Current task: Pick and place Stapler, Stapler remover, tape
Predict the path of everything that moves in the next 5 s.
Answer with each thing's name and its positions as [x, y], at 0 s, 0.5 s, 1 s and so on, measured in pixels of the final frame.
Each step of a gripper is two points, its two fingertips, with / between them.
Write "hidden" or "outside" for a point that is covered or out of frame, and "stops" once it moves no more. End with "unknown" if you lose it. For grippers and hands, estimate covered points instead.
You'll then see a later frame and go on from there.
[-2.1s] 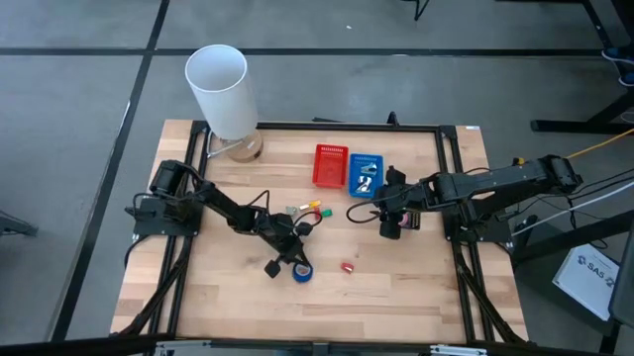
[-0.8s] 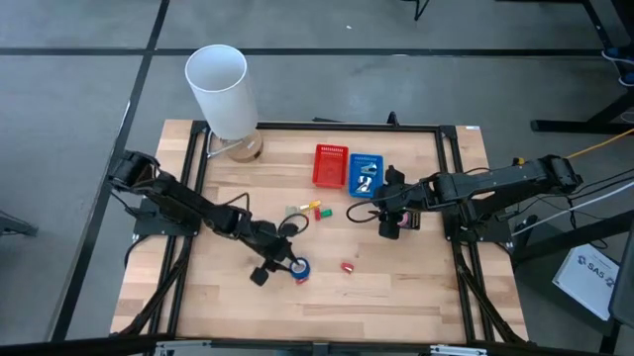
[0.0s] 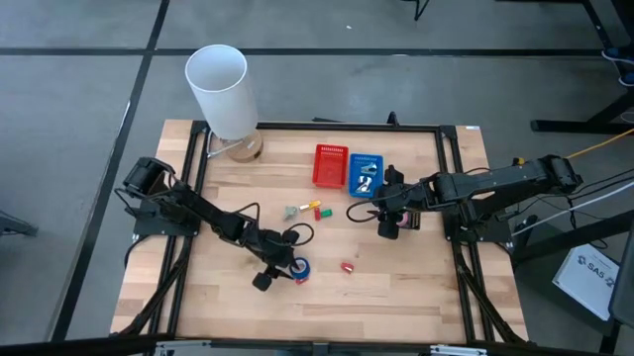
blue tape roll: [300, 268] [301, 269] [304, 258] [315, 230] [319, 201] [317, 173] [318, 165] [320, 168] [322, 172] [336, 181] [363, 193]
robot's left gripper: [298, 270]/[293, 279] [299, 274]/[296, 278] [301, 268]/[300, 269] [312, 236]/[311, 237] [315, 208]/[315, 210] [315, 180]/[315, 182] [314, 171]/[313, 173] [317, 178]/[316, 180] [317, 177]/[316, 181] [319, 168]/[318, 177] [319, 167]/[319, 177]
robot's right gripper: [369, 212]/[370, 200] [369, 212]/[370, 201] [369, 212]/[370, 200] [353, 207]/[354, 195] [335, 201]/[337, 188] [327, 171]/[328, 158] [323, 164]/[324, 150] [321, 171]/[320, 158] [320, 166]/[319, 163] [330, 176]/[329, 174] [366, 188]/[366, 186]

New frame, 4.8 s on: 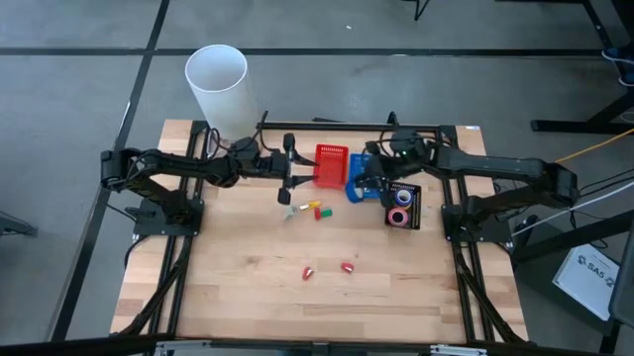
blue tape roll: [355, 191] [375, 197] [395, 203] [399, 205] stops
robot's left gripper: [319, 166]/[319, 177] [320, 166]/[319, 176] [319, 167]/[319, 176] [318, 171]/[318, 180] [318, 172]/[317, 181] [317, 172]/[317, 178] [314, 177]/[314, 180] [304, 187]/[304, 187] [292, 197]/[293, 200] [284, 199]/[286, 208] [283, 208]/[288, 220]
robot's right gripper: [351, 185]/[350, 183] [386, 194]/[386, 192] [407, 202]/[408, 200] [405, 204]/[408, 199] [405, 203]/[410, 196] [405, 200]/[411, 193] [400, 198]/[406, 191] [385, 192]/[390, 184] [375, 186]/[380, 179] stops

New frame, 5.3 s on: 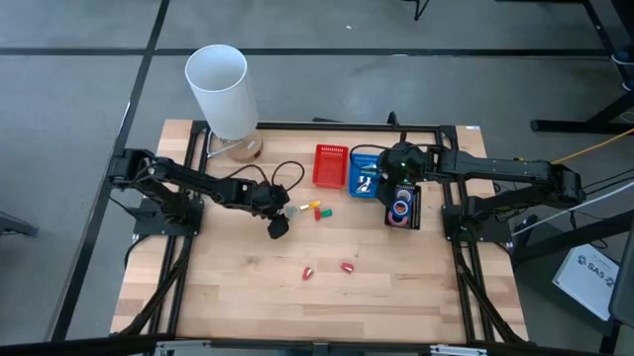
grey-green staple remover: [290, 212] [290, 212] [291, 207] [302, 186] [309, 178] [314, 179] stops
robot's left gripper: [284, 209]/[288, 221] [286, 207]/[289, 215] [287, 205]/[288, 207] [304, 182]/[305, 185] [312, 175]/[312, 178] [316, 178]/[316, 181] [317, 178]/[318, 182] [317, 176]/[318, 181] [317, 176]/[318, 180] [316, 171]/[319, 184] [318, 179]/[319, 182]
robot's right gripper: [371, 181]/[375, 172] [371, 181]/[375, 172] [367, 178]/[370, 169] [343, 183]/[344, 172] [320, 180]/[321, 164] [319, 184]/[318, 168] [320, 180]/[319, 175] [320, 178]/[320, 178] stops

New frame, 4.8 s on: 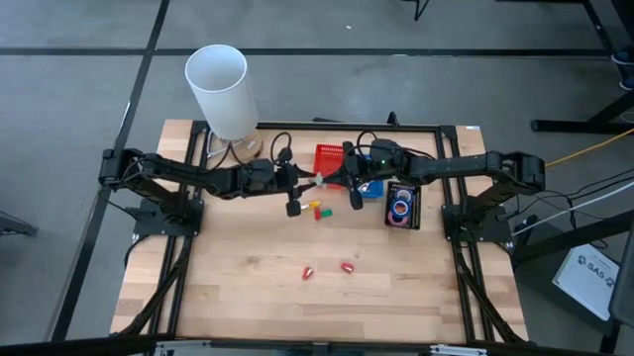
grey-green staple remover: [317, 180] [318, 180] [319, 177] [319, 170] [322, 167] [325, 166] [326, 167] [325, 166] stops
robot's left gripper: [317, 176]/[319, 183] [319, 178]/[319, 181] [319, 177]/[319, 180] [317, 171]/[318, 174] [321, 164]/[322, 167] [325, 165]/[326, 168] [326, 165]/[327, 169] [326, 161]/[327, 169] [326, 163]/[327, 166] stops
robot's right gripper: [323, 181]/[323, 181] [323, 182]/[323, 180] [324, 186]/[323, 176] [334, 181]/[333, 168] [334, 172]/[333, 158] [328, 176]/[326, 161] [327, 175]/[326, 164] [327, 174]/[326, 169] [327, 172]/[327, 172] [328, 178]/[327, 172] [323, 176]/[323, 169]

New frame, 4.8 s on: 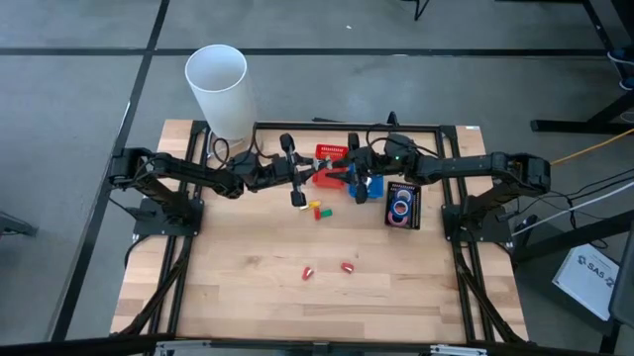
grey-green staple remover: [323, 163] [321, 160] [320, 161] [319, 162] [318, 162] [320, 163] [326, 165] [345, 170] [365, 175] [367, 175] [363, 180]
robot's left gripper: [325, 161]/[326, 164] [324, 158]/[325, 161] [323, 160]/[324, 163] [323, 159]/[324, 163] [321, 156]/[324, 165] [319, 158]/[323, 172] [309, 159]/[312, 173] [305, 164]/[308, 177] [305, 168]/[307, 181] [299, 175]/[302, 187] [296, 185]/[298, 197]
robot's right gripper: [325, 174]/[325, 167] [323, 172]/[322, 166] [324, 165]/[324, 159] [324, 163]/[324, 163] [324, 164]/[324, 164] [325, 161]/[325, 161] [331, 163]/[331, 163] [349, 173]/[349, 173] [373, 175]/[373, 175] [375, 172]/[376, 170] [372, 174]/[377, 167]

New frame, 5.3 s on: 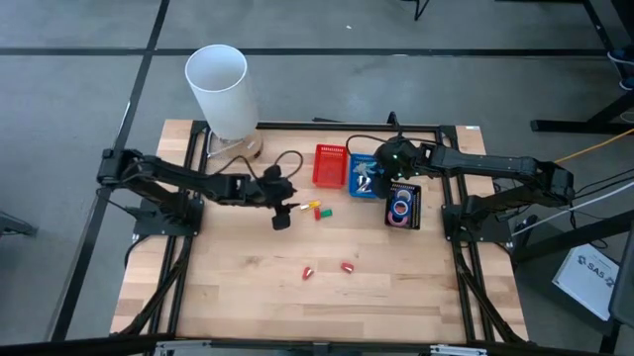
yellow-handled staple remover: [310, 205] [310, 205] [307, 201] [307, 197] [309, 194] [311, 195] [313, 197] [316, 189] [327, 177] [336, 171] [333, 167]
robot's left gripper: [297, 192]/[299, 204] [302, 197]/[305, 209] [307, 203]/[310, 214] [305, 195]/[310, 205] [304, 196]/[307, 202] [305, 196]/[306, 199] [303, 200]/[305, 203] [305, 194]/[306, 197] [319, 180]/[321, 183] [330, 173]/[331, 176] [326, 169]/[327, 173]
robot's right gripper: [369, 177]/[375, 168] [368, 178]/[374, 169] [368, 179]/[373, 170] [367, 179]/[372, 170] [366, 178]/[372, 169] [366, 178]/[371, 169] [365, 178]/[371, 168] [363, 175]/[368, 166] [356, 163]/[362, 154] stops

